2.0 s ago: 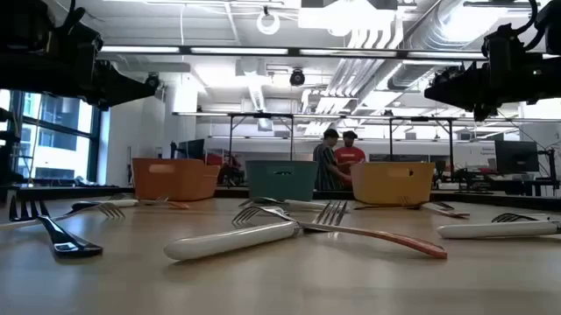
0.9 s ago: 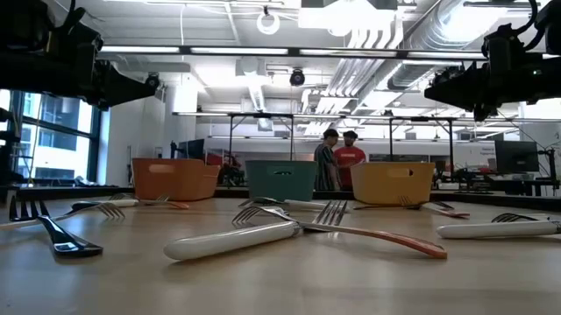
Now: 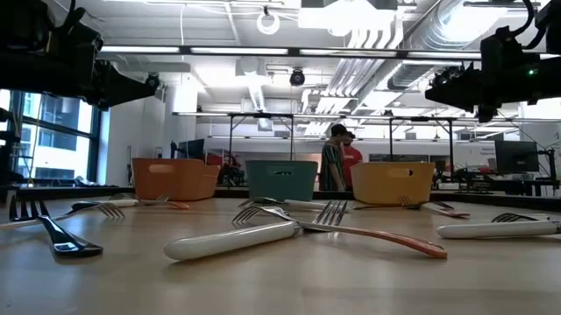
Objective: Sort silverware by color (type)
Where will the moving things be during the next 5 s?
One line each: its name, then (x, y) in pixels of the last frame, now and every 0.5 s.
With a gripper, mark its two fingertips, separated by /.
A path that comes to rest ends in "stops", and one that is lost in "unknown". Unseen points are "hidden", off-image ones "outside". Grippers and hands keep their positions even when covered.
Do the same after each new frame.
white-handled fork: (294, 205) (294, 205) (294, 205) (294, 205) (294, 205) (295, 205) (300, 204) (282, 179) (288, 123) (337, 94) hidden
robot's right gripper: (426, 96)/(426, 96) (415, 91)/(415, 92) (375, 114)/(376, 114) (322, 141)/(326, 143) (289, 189)/(296, 189) (299, 211)/(307, 211) (303, 212)/(304, 212) (278, 189)/(280, 190) (254, 117)/(255, 118) (364, 115)/(366, 115) (386, 168)/(387, 169)

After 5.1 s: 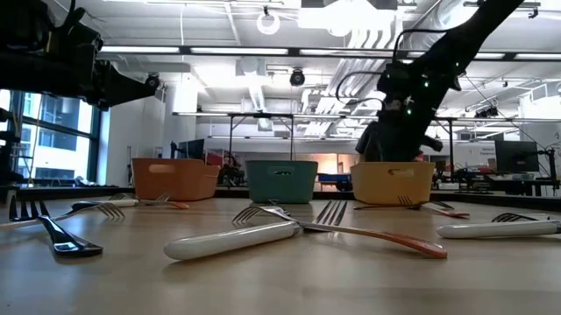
black fork: (404, 206) (404, 206) (404, 206) (404, 206) (404, 206) (405, 206) (407, 206) (399, 192) (354, 136) (299, 61) (293, 39)
robot's left gripper: (155, 92)/(155, 92) (155, 92)/(155, 92) (155, 92)/(155, 92) (155, 92)/(155, 92) (155, 93)/(155, 93) (155, 93)/(155, 93) (155, 93)/(155, 93) (155, 93)/(155, 93) (154, 81)/(153, 79) (166, 52)/(160, 41) (218, 39)/(217, 30)
robot's right gripper: (388, 174)/(389, 175) (392, 185)/(396, 186) (383, 158)/(388, 158) (370, 130)/(370, 130) (389, 182)/(387, 181) (398, 213)/(394, 210) (396, 216)/(394, 215) (390, 212)/(390, 212) (331, 137)/(331, 137) (286, 34)/(286, 34) (286, 13)/(286, 13)

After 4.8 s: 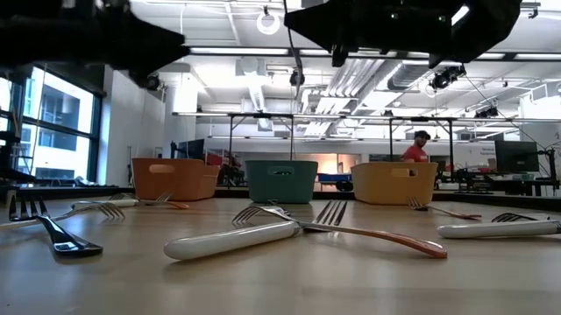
black fork: (293, 44) (292, 32) (292, 25) (272, 37) (215, 97) hidden hidden hidden hidden hidden hidden
robot's left gripper: (190, 49)/(187, 39) (262, 31)/(263, 19) (302, 27)/(305, 13) (292, 40)/(292, 39) (203, 112)/(203, 112) (192, 160)/(192, 160) (188, 176)/(189, 175) (183, 175)/(187, 175) (196, 134)/(196, 134) (197, 88)/(197, 88) (194, 91)/(194, 91)
robot's right gripper: (285, 18)/(285, 18) (287, 6)/(287, 6) outside (288, 8)/(289, 12) (306, 35)/(307, 36) (307, 45)/(307, 45) (307, 49)/(307, 49) (307, 50)/(307, 50) (310, 69)/(310, 69) (312, 98)/(312, 98) (314, 162)/(316, 163)

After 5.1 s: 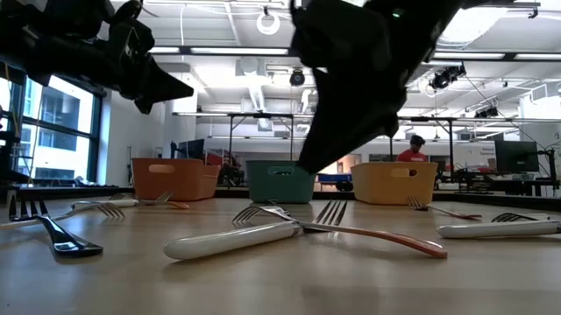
pink-handled fork: (342, 230) (335, 225) (315, 214) (250, 170) (247, 124) (276, 129) (290, 157) hidden hidden hidden hidden
robot's right gripper: (303, 168)/(308, 171) (282, 220)/(296, 221) (273, 227)/(274, 227) (215, 151)/(215, 151) (244, 104)/(244, 104) (278, 114)/(278, 114) (283, 164)/(283, 164) (280, 169)/(281, 169) (286, 108)/(287, 108) (317, 115)/(317, 115) (391, 117)/(391, 117)

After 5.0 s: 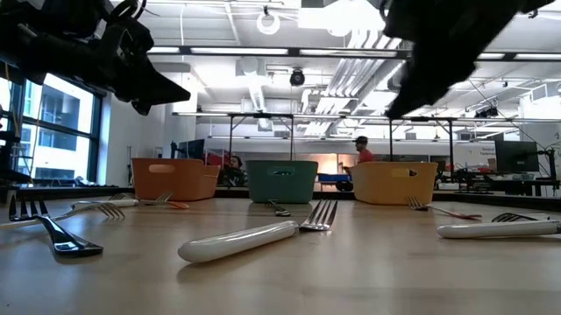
white-handled fork: (517, 228) (514, 228) (510, 228) (495, 219) (440, 139) hidden hidden hidden hidden hidden hidden
black fork: (539, 222) (539, 222) (539, 222) (533, 222) (523, 223) stops
robot's left gripper: (190, 96)/(190, 96) (190, 97)/(190, 97) (190, 97)/(190, 97) (190, 97)/(189, 97) (189, 97)/(189, 97) (190, 97)/(190, 97) (189, 97)/(189, 97) (189, 98)/(189, 98) (172, 92)/(172, 92) (116, 106)/(102, 103) (97, 192)/(55, 197)
robot's right gripper: (391, 117)/(391, 117) (506, 167)/(482, 169) (535, 242)/(508, 233) (503, 235)/(501, 234) (436, 130)/(436, 130) (380, 129)/(380, 129) (377, 166)/(378, 166) (375, 180)/(378, 181) (362, 144)/(367, 145) (343, 116)/(344, 116) (335, 90)/(336, 90)

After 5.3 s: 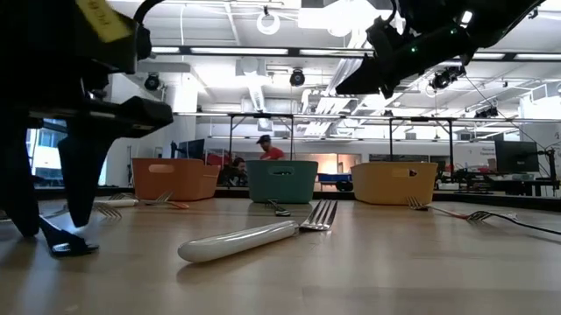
black fork: (49, 228) (46, 221) (165, 99) (198, 119) (191, 159) hidden hidden hidden hidden hidden hidden
robot's left gripper: (72, 230)/(26, 240) (45, 227)/(43, 227) (178, 100)/(178, 100) (205, 119)/(205, 119) (201, 161)/(201, 161) (192, 175)/(192, 175) (192, 155)/(195, 156) (171, 115)/(171, 115) (156, 159)/(147, 160) (164, 196)/(154, 199) (154, 207)/(152, 208)
robot's right gripper: (336, 90)/(336, 91) (336, 90)/(336, 91) (336, 91)/(336, 91) (336, 91)/(336, 91) (336, 91)/(336, 91) (335, 90)/(336, 91) (334, 90)/(335, 90) (325, 74)/(325, 74) stops

